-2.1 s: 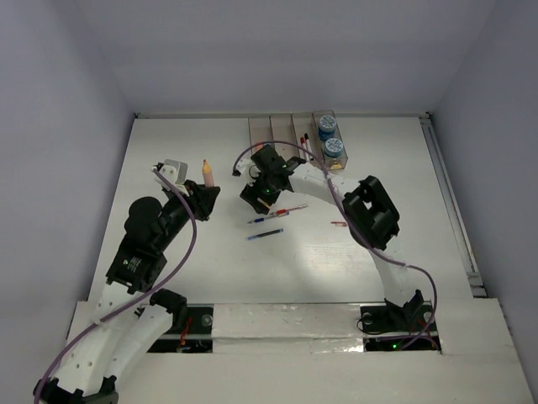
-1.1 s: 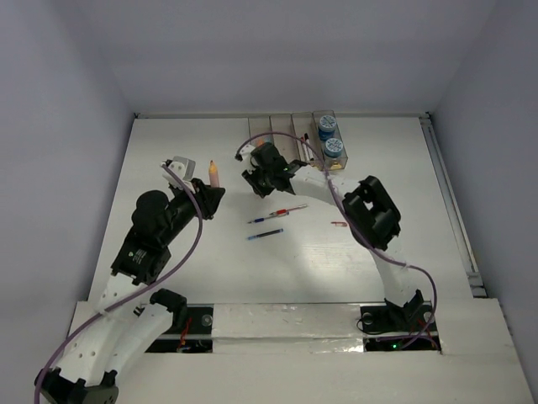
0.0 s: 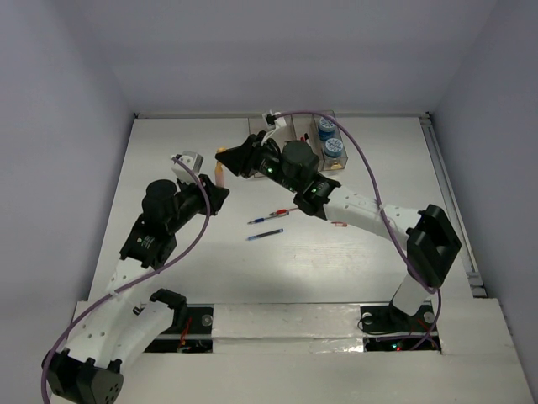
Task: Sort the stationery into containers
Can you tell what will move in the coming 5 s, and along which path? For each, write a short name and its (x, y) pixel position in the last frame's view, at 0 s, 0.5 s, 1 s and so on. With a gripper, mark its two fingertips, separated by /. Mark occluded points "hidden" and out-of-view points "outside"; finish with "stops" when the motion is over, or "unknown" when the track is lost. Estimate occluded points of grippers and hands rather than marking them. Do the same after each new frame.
orange highlighter body: (219, 179) (222, 180) (218, 179) (216, 179) (215, 182) (222, 190) (230, 194) (231, 193) (239, 187) (252, 165) (260, 154)
orange highlighter cap: (221, 155) (218, 152) (215, 155) (215, 156) (213, 163) (221, 174) (232, 178) (235, 177) (241, 168) (252, 150) (258, 142)
robot's left gripper: (225, 189)/(227, 189) (227, 190)/(229, 190) (223, 188)/(225, 188) (221, 189)/(222, 189) (218, 189)/(220, 189) (226, 202)/(228, 202) (232, 206)/(234, 206) (230, 203)/(232, 203) (212, 172)/(231, 175) (200, 189)/(227, 194) (198, 188)/(227, 193)
robot's right gripper: (217, 153)/(222, 151) (215, 146)/(220, 144) (209, 154)/(214, 151) (208, 154)/(215, 152) (204, 163)/(210, 161) (217, 179)/(223, 177) (226, 185)/(231, 183) (229, 184)/(234, 183) (239, 165)/(244, 165) (254, 126)/(261, 125) (248, 139)/(268, 133)

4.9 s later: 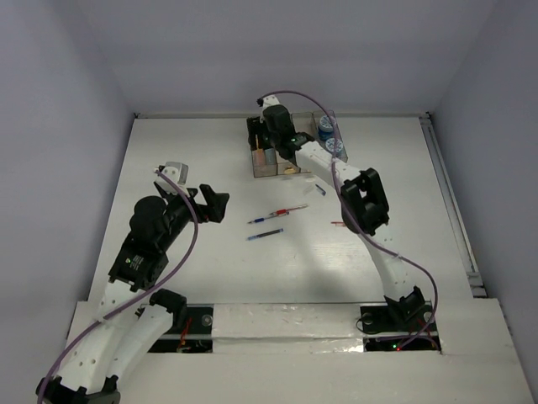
clear pen with blue grip: (268, 218) (268, 218) (268, 218) (268, 218) (269, 220) (257, 185) (242, 178) (234, 179) (226, 176) (215, 175) (212, 180)
robot's left gripper: (198, 188)/(227, 193) (196, 188)/(225, 192) (187, 186)/(217, 190) (182, 184)/(212, 187) (184, 184)/(214, 188) (208, 186)/(231, 193) (219, 188)/(238, 194) (234, 194)/(236, 195) (233, 193)/(234, 193) (222, 191)/(223, 191) (221, 196)/(222, 196)
robot's right gripper: (249, 138)/(266, 134) (265, 154)/(266, 154) (260, 218)/(265, 208) (257, 226)/(261, 214) (257, 217)/(257, 217) (247, 176)/(248, 175) (243, 168)/(243, 168) (234, 167)/(234, 167) (232, 172)/(245, 166) (308, 173)/(313, 173) (312, 197)/(323, 199)

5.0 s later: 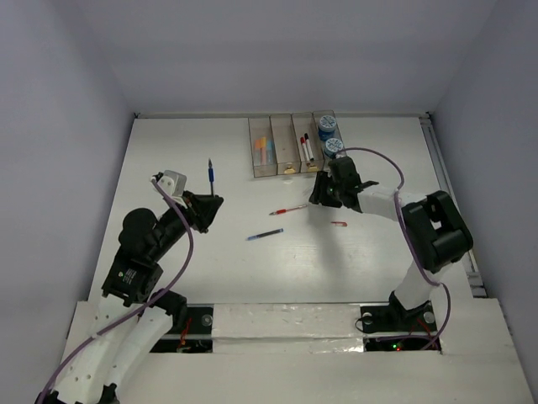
blue pen cap: hidden (320, 189) (323, 189) (336, 192) (343, 194) hidden hidden (340, 192) stops
robot's right gripper: (311, 198)/(323, 200) (318, 187)/(330, 192) (319, 184)/(331, 186) (326, 186)/(335, 185) (336, 191)/(353, 189) (325, 198)/(341, 199) (332, 194)/(349, 198) (336, 187)/(347, 189) (339, 189)/(348, 189) (339, 188)/(344, 188) (342, 188)/(342, 188)

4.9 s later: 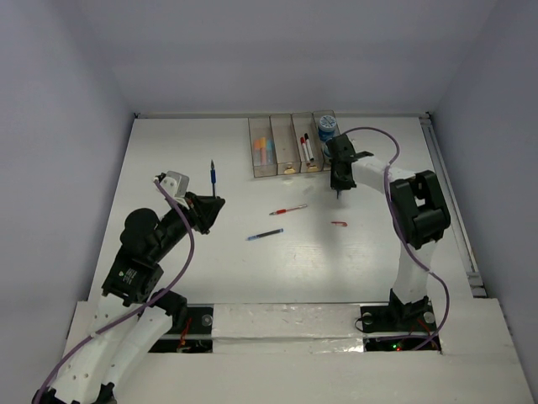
clear pen with blue grip: (214, 181) (219, 181) (231, 183) (240, 184) (242, 184) (242, 184) (241, 184) (239, 183) (240, 187) (243, 193) (246, 193)
blue pen cap: (338, 193) (334, 183) (283, 158) (252, 162) (245, 157) (244, 156) (243, 159) (241, 163) (242, 169) (246, 176) (250, 177)
robot's left gripper: (223, 197)/(224, 198) (228, 198)/(228, 199) (237, 200)/(237, 201) (246, 201)/(247, 202) (247, 202)/(247, 203) (247, 202)/(247, 203) (246, 201)/(247, 202) (245, 200)/(246, 201) (244, 203)/(244, 203) (245, 210)/(246, 211) (247, 211)/(248, 211)
robot's right gripper: (342, 188)/(342, 188) (336, 175)/(336, 175) (285, 152)/(286, 152) (253, 153)/(253, 152) (250, 147)/(250, 147) (249, 146)/(249, 146) (248, 147)/(248, 147) (247, 149)/(247, 149) (244, 162)/(244, 162) (247, 173)/(248, 173) (252, 176)/(252, 176)

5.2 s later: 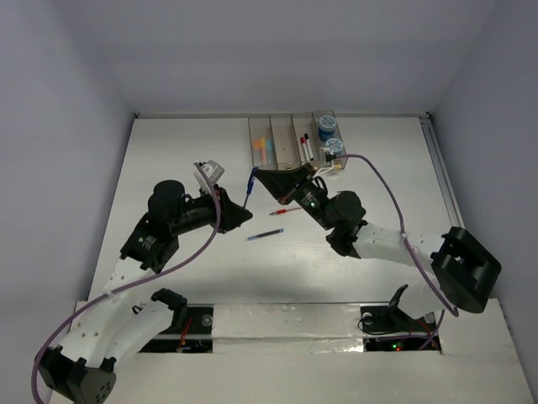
clear pen with blue grip: (248, 194) (269, 169) (286, 135) (288, 143) (276, 152) stops
blue pen cap: (252, 177) (274, 146) (285, 118) (288, 132) (274, 141) stops
dark blue gel pen: (265, 234) (265, 234) (265, 234) (265, 234) (265, 234) (265, 234) (265, 234) (266, 233) (256, 219) (239, 198) (228, 197)
robot's left gripper: (250, 211)/(250, 211) (240, 191)/(259, 204) (231, 167)/(251, 176) (217, 131)/(235, 129) (229, 137)/(244, 136) (207, 159)/(228, 164) (186, 186)/(214, 188) (187, 192)/(206, 193) (209, 197)/(222, 200) (224, 204)/(232, 207) (228, 204)/(232, 206)
robot's right gripper: (255, 174)/(255, 174) (281, 135)/(281, 135) (287, 100)/(287, 100) (282, 120)/(290, 119) (280, 131)/(293, 128) (264, 215)/(271, 204) (254, 236)/(262, 217) (259, 232)/(260, 230) (252, 219)/(252, 219) (238, 185)/(238, 185) (226, 191)/(226, 191)

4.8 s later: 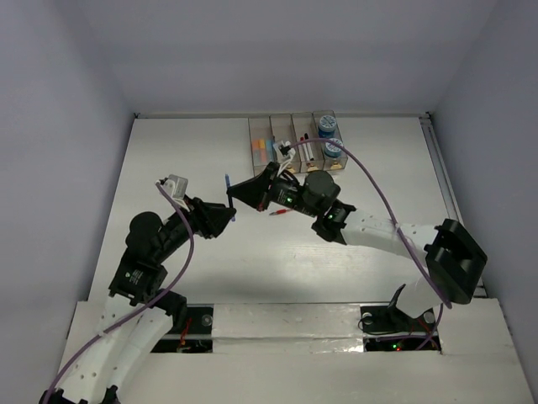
dark blue gel pen: (230, 197) (225, 197) (220, 198) (219, 200) (219, 203) (219, 204) (219, 204) (219, 203) (222, 203) (227, 205) (231, 205)
transparent pen cap: hidden hidden hidden hidden hidden hidden (308, 190) (308, 191) (292, 182) (266, 168) (242, 166)
robot's left gripper: (227, 205)/(234, 207) (231, 205)/(231, 205) (224, 204)/(225, 204) (224, 207)/(224, 207) (224, 210)/(225, 210) (225, 210)/(225, 211) (225, 210)/(225, 211) (224, 209)/(224, 209) (225, 208)/(226, 208) (232, 210)/(232, 211) (236, 212)/(236, 213)
robot's right gripper: (229, 188)/(229, 188) (224, 193)/(226, 190) (285, 165)/(294, 166) (310, 186)/(331, 191) (305, 182)/(316, 186) (305, 183)/(316, 186) (307, 187)/(315, 187) (308, 186)/(311, 186) (316, 183)/(319, 183) (272, 150)/(275, 150) (242, 153)/(245, 151)

